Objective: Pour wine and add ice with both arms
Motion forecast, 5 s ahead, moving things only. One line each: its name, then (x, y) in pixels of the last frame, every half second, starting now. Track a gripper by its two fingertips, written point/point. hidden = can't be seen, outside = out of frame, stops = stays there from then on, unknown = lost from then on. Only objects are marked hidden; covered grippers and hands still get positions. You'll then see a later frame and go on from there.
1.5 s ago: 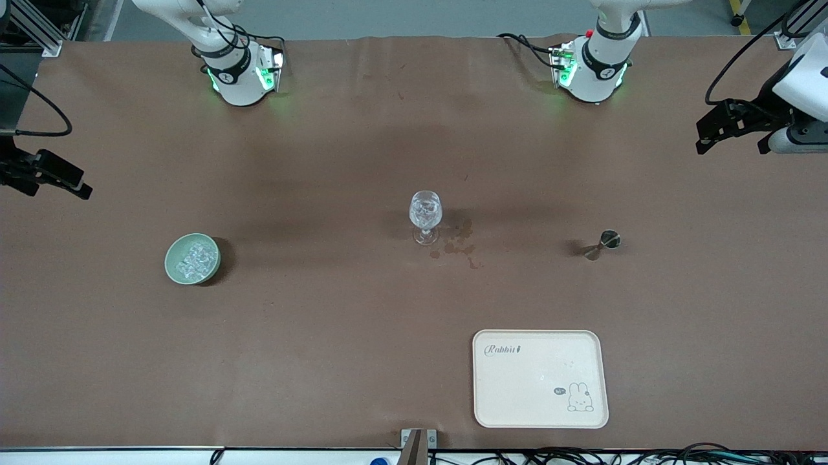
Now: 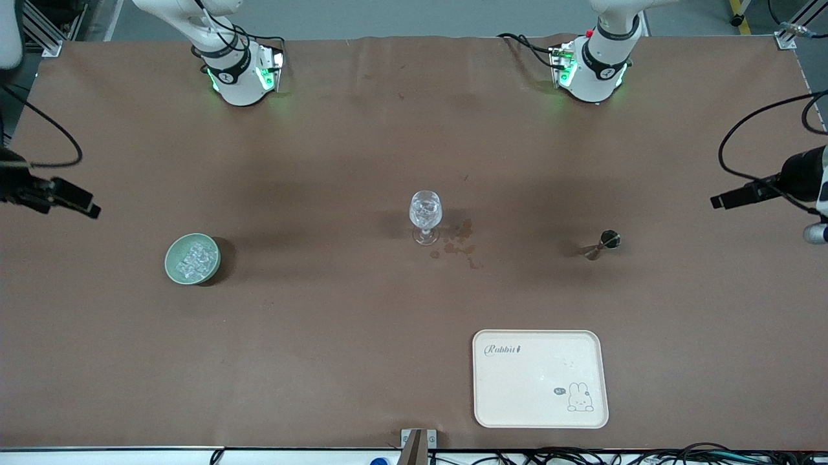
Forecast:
metal jigger: (604, 244) (604, 244) (604, 244) (604, 244) (604, 244) (604, 244) (604, 244) (603, 245) (602, 245) (600, 245) (583, 248)
robot's left gripper: (713, 203)/(753, 190) (675, 236)/(699, 209) (657, 253)/(669, 223) (633, 262)/(642, 233) (619, 264)/(624, 237) (606, 262)/(610, 237) (599, 259)/(602, 238) (595, 256)/(598, 239) (593, 252)/(595, 242) (593, 250)/(594, 243) (575, 252)/(576, 245)
robot's right gripper: (50, 208)/(96, 212) (101, 253)/(139, 259) (135, 264)/(166, 269) (157, 264)/(184, 270) (174, 263)/(196, 269) (181, 260)/(200, 265) (184, 259)/(203, 265) (184, 259)/(202, 263) (186, 258)/(201, 262) (188, 259)/(197, 261) (185, 261)/(194, 263)

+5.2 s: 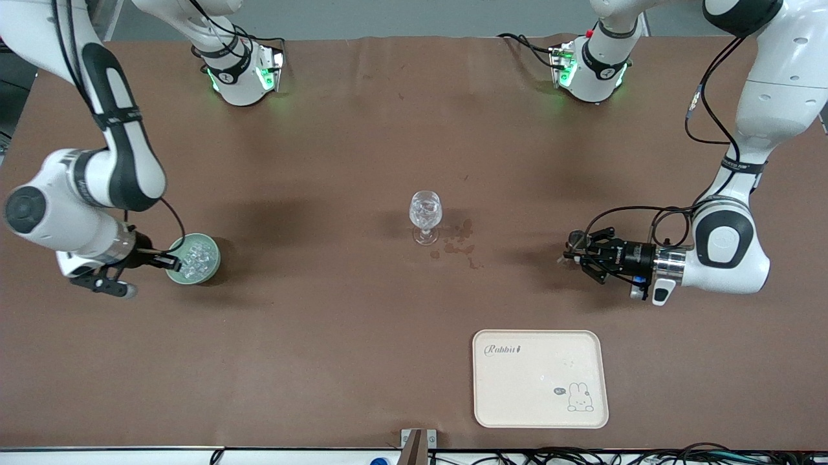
metal jigger: (572, 248) (537, 247) (504, 242) (473, 226) (455, 211) (452, 205) (449, 204) (448, 204) (450, 205) (447, 203) (443, 201)
robot's left gripper: (564, 254)/(566, 246) (532, 255)/(534, 247) (493, 249)/(495, 240) (461, 234)/(464, 226) (452, 221)/(455, 212) (456, 216)/(459, 207) stops
robot's right gripper: (169, 264)/(178, 267) (115, 269)/(127, 271) (86, 230)/(99, 232) (74, 199)/(89, 201) (49, 200)/(65, 202) stops

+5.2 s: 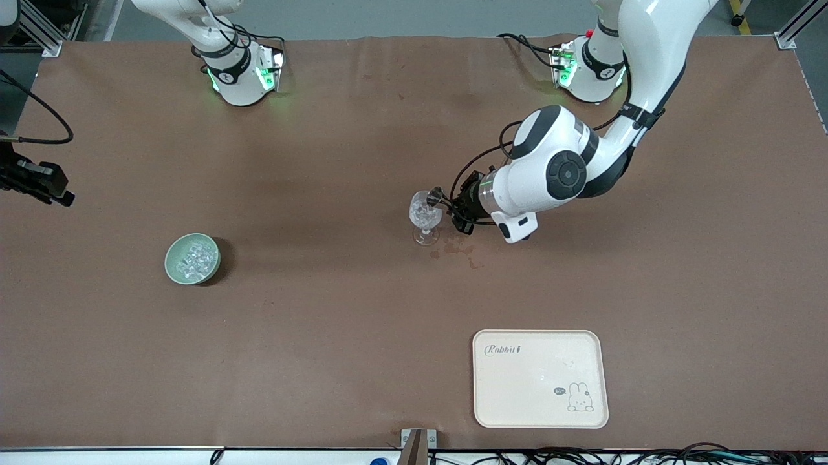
metal jigger: (441, 201) (437, 201) (435, 204) (484, 268) (550, 325) (580, 352) (581, 359) stops
robot's left gripper: (450, 212)/(452, 204) (449, 212)/(451, 204) (436, 213)/(439, 204) (478, 275)/(478, 265) (545, 336)/(542, 326) (574, 359)/(570, 350) (575, 367)/(571, 359) (574, 370)/(570, 362) (570, 370)/(565, 362) (573, 374)/(562, 356) (599, 381)/(580, 345)
robot's right gripper: (55, 200)/(70, 202) (55, 200)/(70, 202) (55, 200)/(70, 202) (66, 201)/(81, 203) (177, 214)/(190, 218) (330, 220)/(342, 225) (399, 225)/(410, 229) (423, 200)/(434, 204) (418, 198)/(429, 203) (404, 196)/(436, 209) (342, 221)/(382, 235)

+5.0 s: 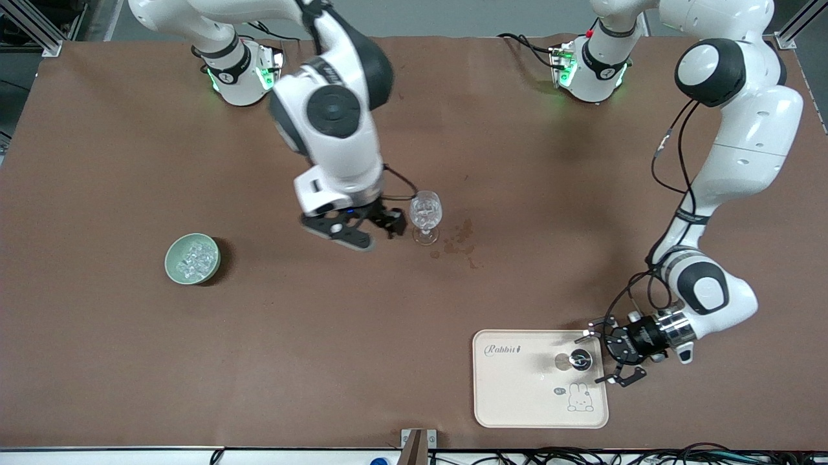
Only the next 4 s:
robot's left gripper: (597, 381)/(578, 345) (630, 350)/(622, 312) (641, 325)/(648, 289) (644, 295)/(671, 266) (674, 263)/(718, 246) (712, 209)/(769, 197) (707, 153)/(761, 145) (700, 149)/(752, 141) (695, 148)/(750, 146)
robot's right gripper: (348, 220)/(388, 234) (206, 247)/(251, 260) (104, 225)/(149, 237) (54, 187)/(103, 194) (53, 172)/(102, 178) (27, 171)/(79, 175) (18, 185)/(71, 190) (23, 187)/(75, 192) (26, 188)/(78, 192)

